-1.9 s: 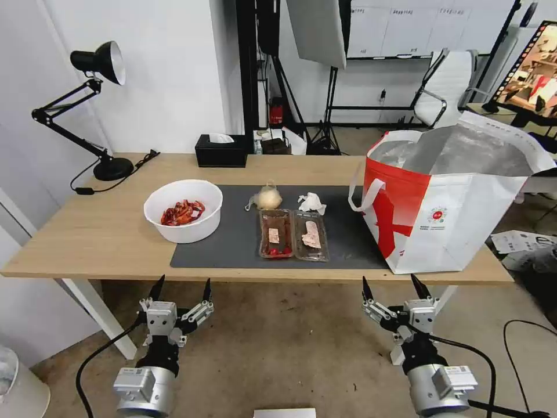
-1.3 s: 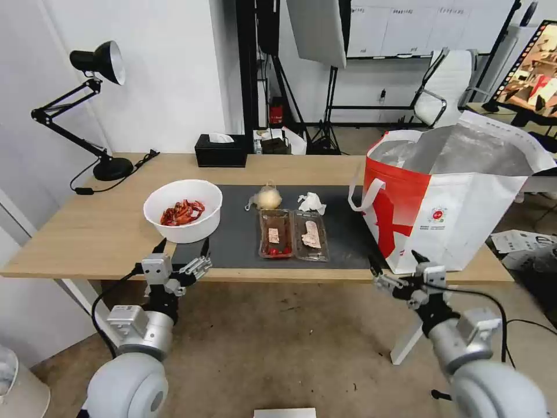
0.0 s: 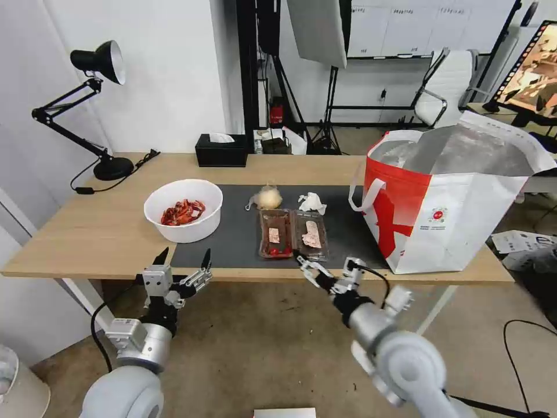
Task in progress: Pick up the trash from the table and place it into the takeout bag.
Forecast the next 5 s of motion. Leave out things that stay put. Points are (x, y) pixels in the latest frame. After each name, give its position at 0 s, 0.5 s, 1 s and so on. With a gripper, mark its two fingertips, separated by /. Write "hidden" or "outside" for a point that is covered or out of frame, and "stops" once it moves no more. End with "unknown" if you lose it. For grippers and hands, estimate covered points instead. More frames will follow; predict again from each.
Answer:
clear plastic clamshell food box: (293, 235) (293, 235) (293, 235) (293, 233) (290, 226) (280, 229) (278, 232) stops
robot's left gripper: (165, 250)/(209, 251) (159, 254)/(203, 254) (156, 256)/(200, 255) (158, 257)/(201, 257) (158, 259)/(201, 258) (154, 259)/(198, 258) (151, 258)/(195, 257) (161, 248)/(203, 245) (214, 243)/(241, 230) (246, 248)/(267, 231) (247, 248)/(267, 231)
robot's right gripper: (313, 267)/(292, 251) (296, 261)/(279, 238) (294, 262)/(276, 237) (299, 258)/(282, 233) (306, 245)/(286, 224) (292, 223)/(271, 202) (282, 220)/(259, 200) (288, 200)/(272, 209) (275, 213)/(273, 215) (277, 212)/(277, 212) (280, 216)/(280, 216)

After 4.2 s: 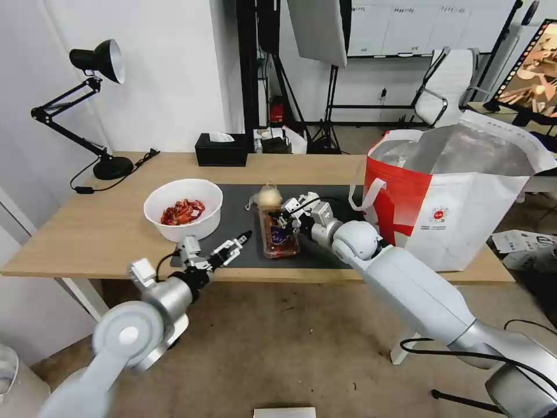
clear plastic clamshell food box: (278, 233) (278, 233) (279, 233) (280, 232) (281, 231) (270, 208) (280, 171) (386, 103) (416, 122) (426, 162) hidden
robot's left gripper: (227, 248)/(250, 231) (248, 249)/(268, 232) (249, 248)/(270, 231) (259, 245)/(276, 232) (269, 240)/(275, 235) (267, 235)/(267, 235) (245, 183)/(246, 183) (363, 97)/(363, 97) (411, 134)/(411, 134) (413, 137)/(420, 145) (351, 126)/(378, 144)
robot's right gripper: (270, 213)/(270, 214) (278, 213)/(278, 213) (281, 215)/(281, 215) (281, 215)/(281, 215) (280, 213)/(280, 213) (278, 193)/(275, 193) (332, 209)/(310, 213) (338, 241)/(304, 250) (345, 248)/(311, 257) (357, 247)/(322, 256) (369, 240)/(332, 250)

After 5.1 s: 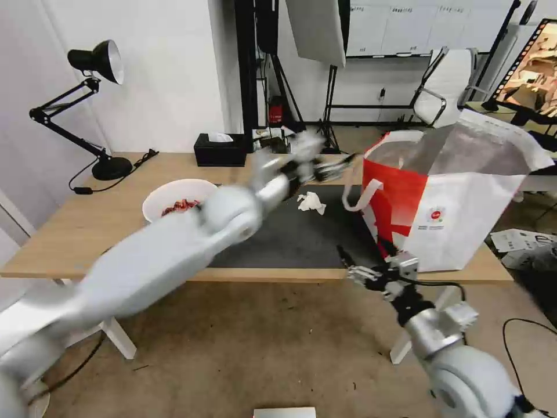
crumpled white tissue: (312, 203) (312, 203) (312, 203) (312, 203) (312, 203) (312, 203) (312, 203) (311, 203) (311, 202) (312, 199) (316, 184)
robot's left gripper: (319, 136)/(349, 156) (196, 217)/(235, 234) (171, 270)/(212, 280) (169, 268)/(210, 278) (165, 268)/(207, 276) (162, 268)/(204, 276) (162, 265)/(204, 273) (164, 267)/(206, 275) (165, 268)/(207, 277) stops
robot's right gripper: (379, 236)/(341, 246) (411, 243)/(367, 253) (417, 286)/(374, 290) (397, 282)/(359, 286) (331, 225)/(300, 230) (329, 195)/(297, 195) (339, 197)/(308, 197) (335, 205)/(305, 204) (330, 207)/(305, 206) (318, 205)/(310, 205) (315, 198)/(314, 198)

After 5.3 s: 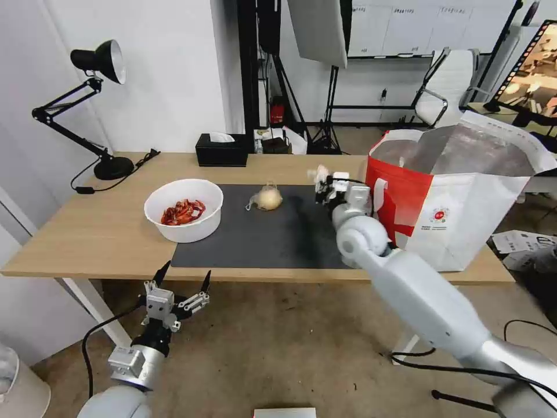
crumpled white tissue: (319, 175) (362, 130) (418, 131) hidden hidden hidden hidden hidden hidden hidden hidden
robot's left gripper: (167, 263)/(210, 272) (168, 261)/(211, 270) (170, 261)/(213, 270) (169, 257)/(212, 266) (163, 255)/(208, 262) (169, 272)/(212, 279) (170, 273)/(212, 281) (166, 273)/(209, 281) (161, 274)/(204, 281) (157, 273)/(201, 280) (157, 271)/(200, 278)
robot's right gripper: (324, 178)/(324, 178) (367, 141)/(367, 141) (433, 140)/(430, 140) (433, 139)/(405, 137) (385, 198)/(345, 209) (391, 280)/(351, 289) (379, 279)/(341, 288) (320, 205)/(289, 215) (289, 184)/(261, 192) (285, 187)/(257, 196) (278, 197)/(262, 202)

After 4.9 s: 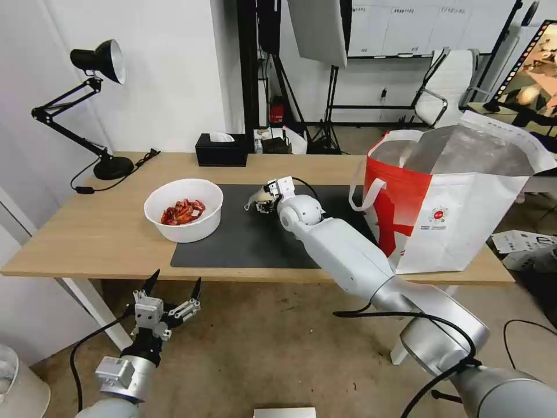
small plastic bag of beige food: (265, 199) (284, 175) (303, 151) (366, 137) (426, 130) (426, 139) hidden hidden hidden hidden hidden
robot's left gripper: (157, 272)/(200, 279) (157, 270)/(200, 277) (154, 269)/(199, 276) (157, 270)/(203, 278) (156, 268)/(203, 276) (156, 266)/(203, 275) (150, 262)/(199, 270) (141, 269)/(192, 273) (147, 271)/(196, 276) (147, 271)/(196, 277) (133, 251)/(183, 254)
robot's right gripper: (280, 197)/(260, 203) (274, 198)/(269, 200) (300, 166)/(299, 166) (423, 116)/(420, 116) (436, 136)/(416, 138) (462, 134)/(413, 138) (413, 136)/(368, 140) (395, 239)/(353, 250) (394, 278)/(353, 285) stops

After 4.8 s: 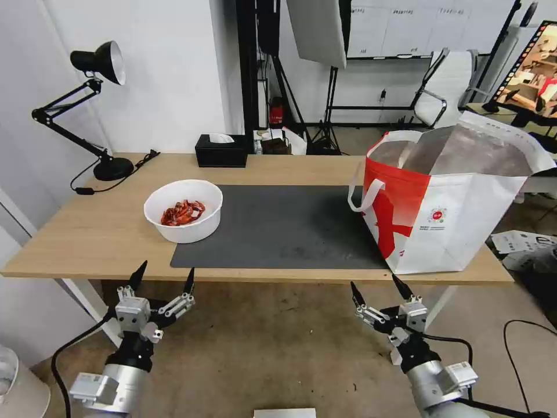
white bowl with red crayfish shells: (184, 211) (184, 211) (184, 211) (184, 211) (184, 211) (185, 203) (194, 176) (253, 144) (343, 117) (416, 102) (422, 136)
robot's left gripper: (144, 263)/(193, 268) (117, 201)/(161, 198) (125, 202)/(156, 195) (139, 215)/(169, 207) (147, 213)/(161, 208) (156, 207)/(156, 207) (157, 145)/(157, 145) (172, 135)/(172, 135) (288, 68)/(289, 68) (377, 74)/(377, 74) (402, 101)/(402, 101)

